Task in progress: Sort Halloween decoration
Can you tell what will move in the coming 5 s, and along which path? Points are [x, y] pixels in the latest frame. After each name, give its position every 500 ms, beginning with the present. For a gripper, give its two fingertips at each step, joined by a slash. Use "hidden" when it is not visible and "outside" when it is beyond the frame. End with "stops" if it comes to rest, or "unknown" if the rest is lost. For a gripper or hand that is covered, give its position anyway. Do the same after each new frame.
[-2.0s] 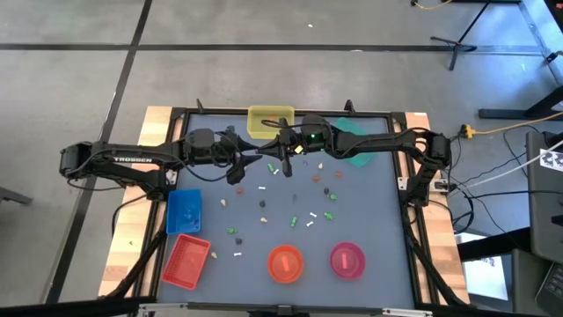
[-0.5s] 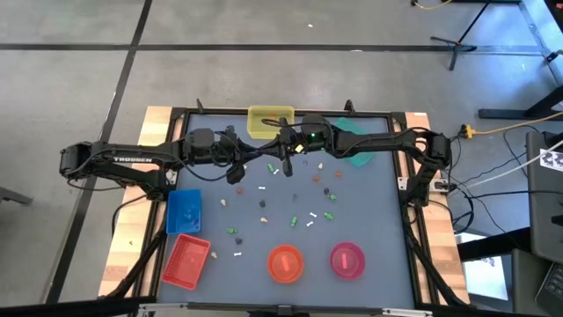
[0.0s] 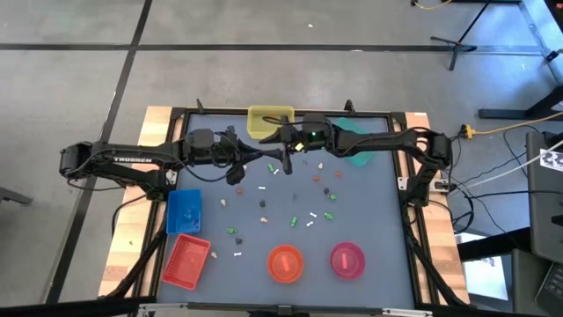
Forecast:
small purple decoration: [261, 152] [262, 152] [230, 185] [193, 207] [191, 215] stops
robot's left gripper: [261, 151]/[262, 153] [261, 149]/[261, 152] [230, 184]/[230, 186] [194, 204]/[195, 205] [194, 200]/[197, 203] [211, 189]/[213, 193] [248, 156]/[250, 164] [267, 157]/[268, 165] stops
robot's right gripper: [259, 154]/[259, 144] [262, 148]/[262, 138] [275, 143]/[276, 134] [276, 144]/[276, 135] [276, 144]/[276, 135] [276, 145]/[277, 136] [278, 146]/[279, 136] [301, 151]/[303, 143] [314, 157]/[316, 148] [326, 187]/[327, 180] [324, 190]/[328, 183]

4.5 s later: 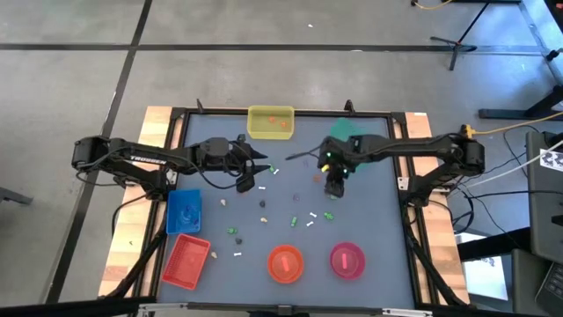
robot's right gripper: [326, 187]/[327, 180] [324, 190]/[328, 183] [321, 190]/[325, 183] [323, 193]/[327, 186] [324, 193]/[327, 188] [323, 193]/[325, 190] [324, 172]/[326, 169] [342, 139]/[344, 136] [346, 133]/[349, 129] [345, 136]/[348, 132] [343, 138]/[350, 130]

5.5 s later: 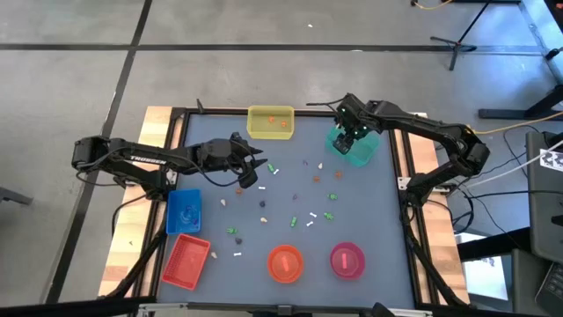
robot's left gripper: [265, 152]/[268, 160] [269, 161]/[269, 170] [273, 164]/[273, 172] [263, 174]/[263, 181] [262, 183]/[262, 191] [262, 185]/[261, 193] [260, 184]/[260, 192] [261, 186]/[261, 192] [261, 188]/[260, 191] [260, 189]/[260, 189] [264, 188]/[264, 188]

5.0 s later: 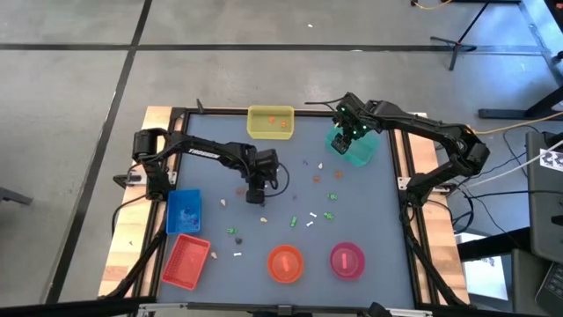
robot's left gripper: [264, 188]/[264, 188] [281, 195]/[281, 195] [286, 236]/[286, 237] [284, 258]/[283, 260] [287, 249]/[285, 256] [273, 229]/[274, 236] [252, 247]/[252, 254] [242, 256]/[242, 263] [235, 248]/[235, 254] [238, 250]/[239, 257] [238, 252]/[238, 256]
robot's right gripper: [337, 141]/[344, 133] [337, 141]/[343, 133] [332, 136]/[339, 128] [331, 137]/[338, 130] [327, 144]/[333, 137] [319, 166]/[322, 156] [298, 170]/[300, 158] [291, 189]/[291, 176] [296, 218]/[293, 204] stops

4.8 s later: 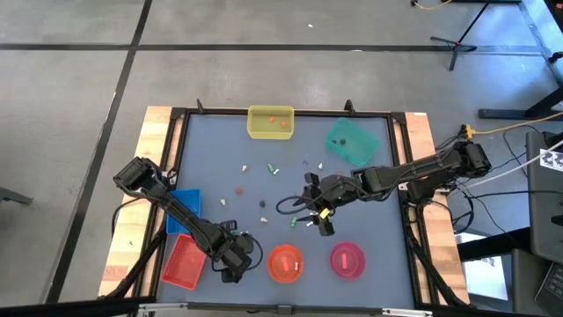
robot's left gripper: [238, 251]/[238, 256] [237, 254]/[237, 258] [238, 254]/[238, 258] [236, 255]/[236, 259] [236, 257]/[236, 258] [243, 263]/[243, 263] [262, 261]/[262, 262] [278, 262]/[278, 262] [280, 261]/[280, 263] [286, 243]/[286, 250] [280, 185]/[281, 192]
robot's right gripper: [297, 220]/[293, 206] [297, 220]/[293, 206] [297, 220]/[293, 206] [297, 220]/[294, 206] [297, 220]/[294, 206] [297, 220]/[294, 206] [297, 220]/[294, 206] [297, 220]/[294, 206] [297, 220]/[294, 206] [295, 212]/[293, 198] [295, 168]/[295, 154]

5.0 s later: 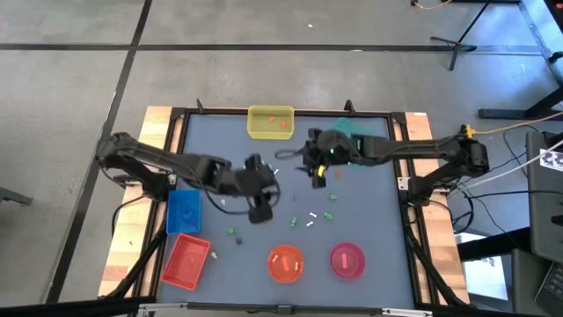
small orange pumpkin: [339, 174] [339, 174] [339, 174] hidden hidden hidden hidden hidden [292, 143] [283, 127] [284, 120]
robot's left gripper: [280, 185]/[281, 192] [254, 147]/[256, 153] [247, 153]/[248, 159] [247, 162]/[248, 167] stops
robot's right gripper: [295, 168]/[295, 154] [301, 151]/[304, 138] [311, 159]/[313, 147] [334, 175]/[336, 164] [337, 179]/[337, 168] [338, 181]/[338, 170] [337, 180]/[337, 172] [337, 180]/[337, 174] [309, 161]/[309, 155] [280, 127]/[282, 121] [283, 120]/[284, 114]

